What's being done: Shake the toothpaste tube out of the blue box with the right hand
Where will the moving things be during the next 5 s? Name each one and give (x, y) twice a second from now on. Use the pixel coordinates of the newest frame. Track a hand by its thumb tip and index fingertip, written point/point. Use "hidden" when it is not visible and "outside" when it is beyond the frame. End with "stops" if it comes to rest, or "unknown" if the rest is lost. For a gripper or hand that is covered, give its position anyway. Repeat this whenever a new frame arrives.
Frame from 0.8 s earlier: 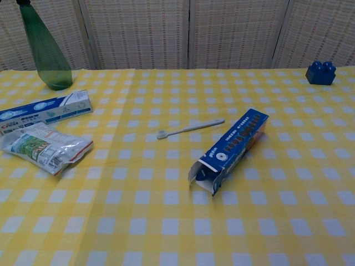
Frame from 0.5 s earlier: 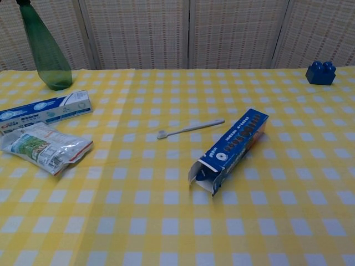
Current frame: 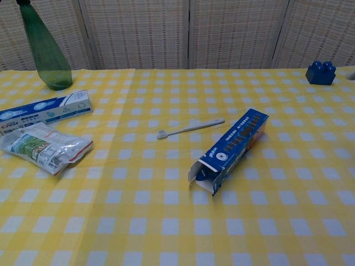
blue cookie box: (230, 150) (230, 150) (230, 150) (230, 149) (227, 132) (235, 104) (264, 82) (274, 48) (245, 60) (215, 112) (222, 153)
blue snack packet: (215, 165) (215, 165) (215, 165) (215, 163) (210, 148) (208, 138) (218, 154) (221, 156) stops
blue snack packet: hidden hidden hidden hidden hidden hidden hidden (226, 117) (211, 119) stops
right robot hand: (354, 115)/(346, 77) (305, 123)/(268, 86) (275, 129)/(243, 98) (265, 129)/(243, 108) (257, 113)/(242, 96) (265, 81)/(249, 63) (292, 55)/(272, 38) (307, 25)/(289, 7) (281, 40)/(266, 22) (254, 93)/(239, 72) (263, 131)/(241, 108)

